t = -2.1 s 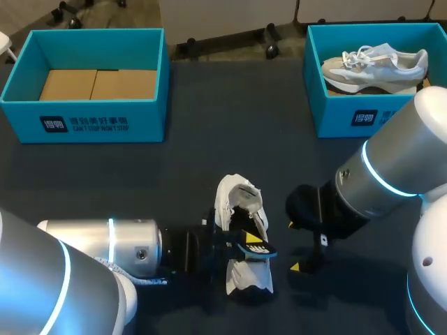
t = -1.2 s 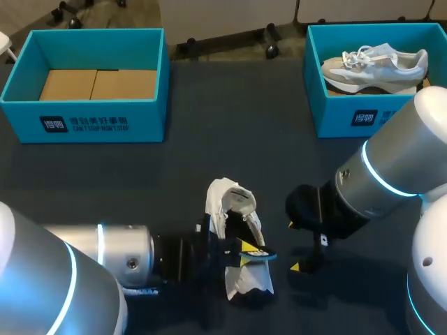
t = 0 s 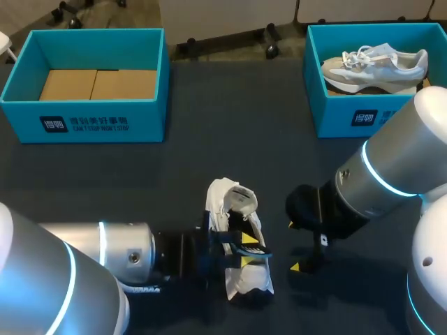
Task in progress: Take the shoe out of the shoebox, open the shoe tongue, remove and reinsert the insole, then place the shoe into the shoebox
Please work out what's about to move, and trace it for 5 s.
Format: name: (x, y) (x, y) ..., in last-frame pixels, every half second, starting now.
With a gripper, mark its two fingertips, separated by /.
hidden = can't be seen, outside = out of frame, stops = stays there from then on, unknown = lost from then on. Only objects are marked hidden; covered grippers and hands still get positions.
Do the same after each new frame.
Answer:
robot's left gripper: (255, 244)/(255, 255) (251, 250)/(251, 253) (253, 247)/(252, 250) (257, 250)/(256, 259) (247, 253)/(247, 255) (254, 246)/(253, 257) (245, 255)/(244, 260) (246, 252)/(245, 262) (240, 252)/(237, 266) (225, 251)/(222, 259) (220, 247)/(220, 248)
robot's right gripper: (295, 268)/(294, 230) (295, 268)/(294, 230) (295, 268)/(294, 230) (295, 268)/(294, 230) (295, 268)/(294, 230) (295, 268)/(294, 230) (295, 268)/(294, 230) (295, 268)/(294, 230) (295, 268)/(294, 230) (317, 257)/(311, 220) (346, 247)/(336, 212)

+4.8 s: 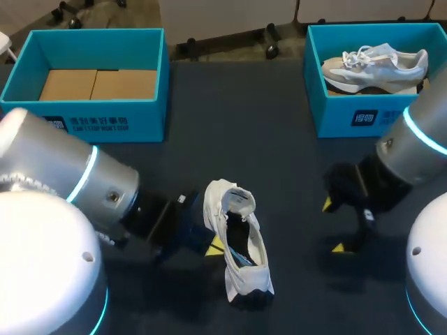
robot's left gripper: (222, 250)/(221, 251) (219, 246)/(219, 247) (222, 225)/(221, 226) (231, 219)/(230, 220) (231, 233)/(230, 233) (233, 233)/(232, 233) (235, 247)/(234, 247) (232, 254)/(231, 254) (237, 265)/(236, 265) (235, 260)/(234, 260) (232, 267)/(231, 267)
robot's right gripper: (337, 250)/(328, 215) (349, 248)/(339, 212) (376, 242)/(364, 206) (385, 245)/(372, 208) stops

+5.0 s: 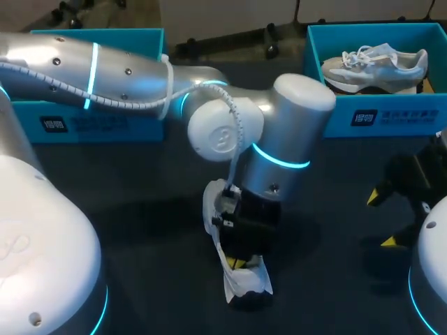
robot's left gripper: (232, 267)/(231, 267) (236, 269)/(236, 269) (236, 268)/(235, 268) (235, 278)/(235, 278) (245, 270)/(244, 270) (242, 270)/(241, 270) (244, 262)/(243, 262) (242, 248)/(241, 248) (249, 246)/(237, 247) (254, 241)/(222, 247) (259, 231)/(220, 240)

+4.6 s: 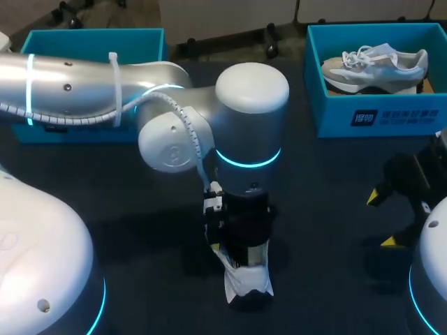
robot's left gripper: (257, 240)/(219, 247) (258, 228)/(220, 238) (253, 212)/(215, 222) (244, 186)/(205, 195) (233, 174)/(215, 178) (244, 200)/(231, 203) (247, 214)/(236, 216) (243, 232)/(233, 234) (245, 220)/(218, 229) (247, 213)/(203, 224) (247, 220)/(215, 245)

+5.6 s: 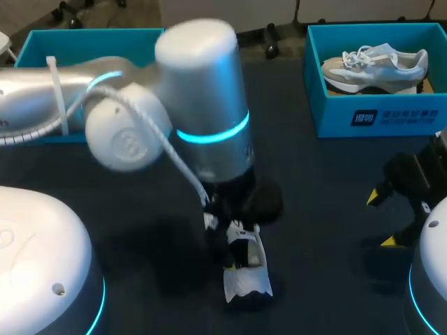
white sneaker with black logo: (238, 244) (238, 244) (238, 244) (238, 244) (247, 243) (250, 221) (239, 181) (209, 125) (186, 82) (166, 56) (131, 33)
robot's left gripper: (248, 233)/(232, 269) (246, 252)/(238, 290) (252, 268)/(246, 305) (252, 280)/(249, 311) (252, 293)/(252, 302) (247, 277)/(247, 283) (221, 227)/(219, 232) (186, 169)/(183, 174) (158, 111)/(155, 116) (156, 103)/(153, 108) (104, 63)/(101, 67)

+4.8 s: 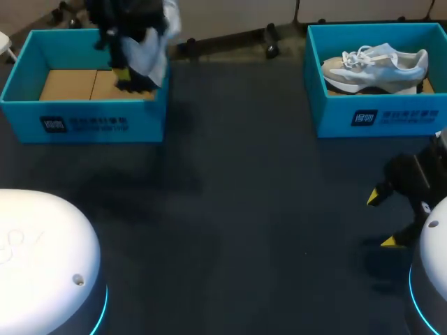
white sneaker with black logo: (147, 40) (105, 21) (76, 13) (59, 14) (66, 19) (72, 22) (73, 28) (77, 46) (81, 57) (86, 61) (89, 61)
robot's left gripper: (124, 73)/(121, 77) (85, 50)/(82, 54) (45, 34)/(42, 38) (21, 35)/(17, 37) (19, 37)/(13, 38) (11, 29)/(4, 29) (8, 28)/(1, 27) (17, 44)/(11, 42) (23, 53)/(17, 52) (29, 60)/(23, 59) (35, 62)/(29, 61)

